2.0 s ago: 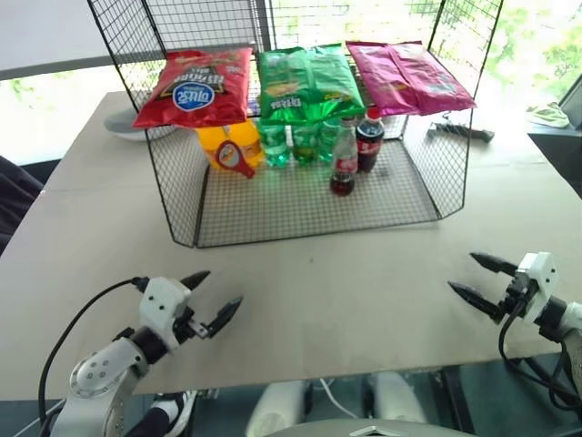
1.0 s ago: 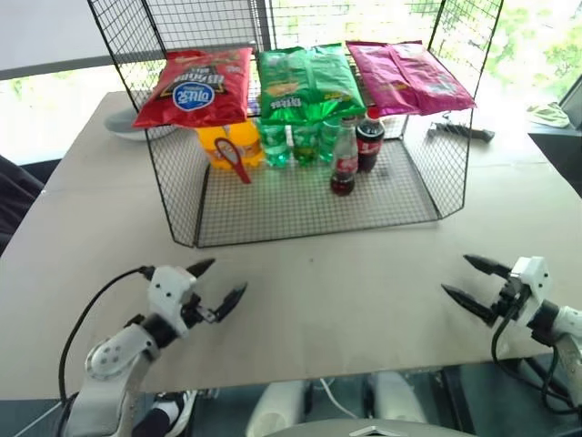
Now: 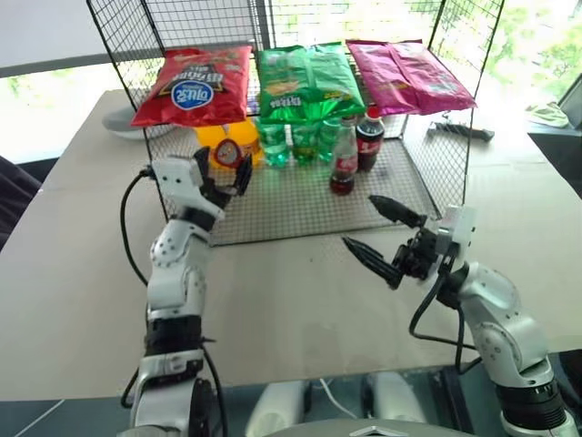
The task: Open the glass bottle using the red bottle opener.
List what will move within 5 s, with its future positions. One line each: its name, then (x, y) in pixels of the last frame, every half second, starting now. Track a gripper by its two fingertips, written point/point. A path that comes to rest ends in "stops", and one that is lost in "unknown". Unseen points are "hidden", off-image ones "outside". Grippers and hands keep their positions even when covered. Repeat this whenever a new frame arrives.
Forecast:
red bottle opener: (230, 156) (231, 157) (237, 156) (292, 206) (319, 241) (333, 242) (370, 235) (396, 212) (412, 198) stops
left gripper: (207, 147)/(250, 153) (226, 148)/(235, 149) (237, 147)/(243, 149) (295, 198)/(299, 202) (324, 233)/(327, 237) (328, 231)/(333, 237) (316, 209)/(332, 222) (322, 169)/(349, 190) (334, 147)/(365, 167) (336, 144)/(366, 161) (342, 143)/(376, 157)
right gripper: (368, 197)/(342, 238) (366, 195)/(339, 236) (366, 193)/(336, 233) (342, 227)/(321, 263) (321, 265)/(312, 295) (330, 268)/(327, 274) (367, 253)/(363, 258) (390, 230)/(384, 234) (404, 215)/(397, 218) stops

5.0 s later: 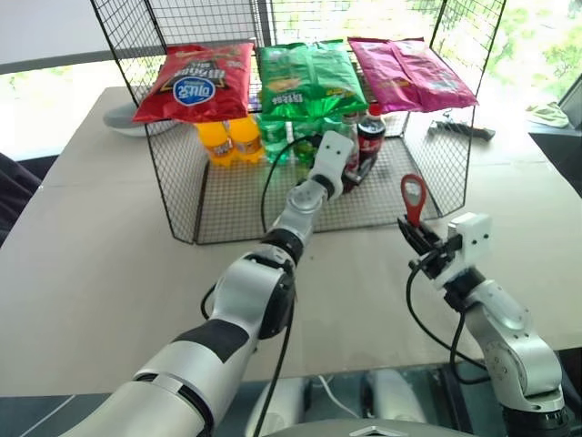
red bottle opener: (414, 198) (422, 198) (446, 182) (439, 171) (430, 173) (428, 174) (425, 177) (409, 184) (370, 199) (356, 203) (352, 202)
glass cola bottle: (347, 157) (348, 165) (346, 203) (338, 231) stops
red bottle cap: (350, 115) (349, 123) (343, 163) (341, 191) (343, 197) stops
left gripper: (342, 143)/(376, 157) (346, 157)/(368, 169) (353, 200)/(370, 218) (345, 219)/(364, 246) (340, 210)/(364, 249) (337, 192)/(365, 233) (344, 191)/(366, 230) (346, 199)/(362, 221) (346, 201)/(360, 219) (343, 201)/(357, 219) (341, 200)/(355, 218)
right gripper: (404, 216)/(397, 219) (413, 214)/(406, 218) (436, 199)/(428, 202) (429, 189)/(421, 192) (421, 189)/(414, 193) (420, 190)/(413, 194) (418, 192)/(410, 196) (405, 198)/(398, 203) (378, 196)/(374, 208) (367, 193)/(364, 206) (363, 191)/(360, 205)

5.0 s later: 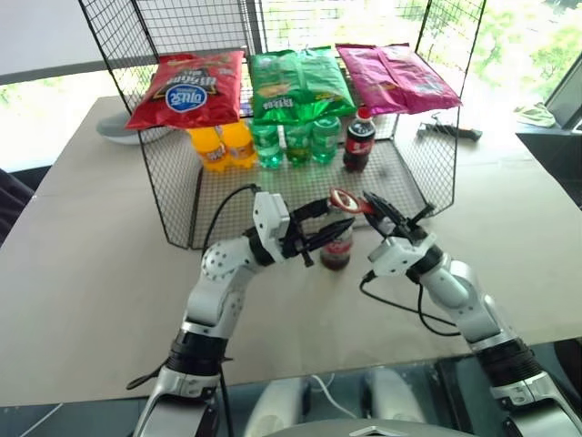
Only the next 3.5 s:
red bottle opener: (352, 202) (353, 198) (354, 198) (359, 189) (363, 180) (368, 172) (379, 169) (422, 200)
left gripper: (341, 200)/(355, 218) (341, 200)/(356, 218) (342, 200)/(356, 218) (342, 201)/(360, 227) (342, 202)/(364, 235) (341, 204)/(366, 242) (329, 206)/(349, 247) (306, 230)/(328, 268)
right gripper: (363, 191)/(360, 205) (366, 181)/(363, 190) (366, 179)/(364, 188) (372, 168)/(369, 177) (378, 157)/(375, 166) (384, 147)/(380, 157) (395, 151)/(390, 160) (426, 202)/(421, 209)

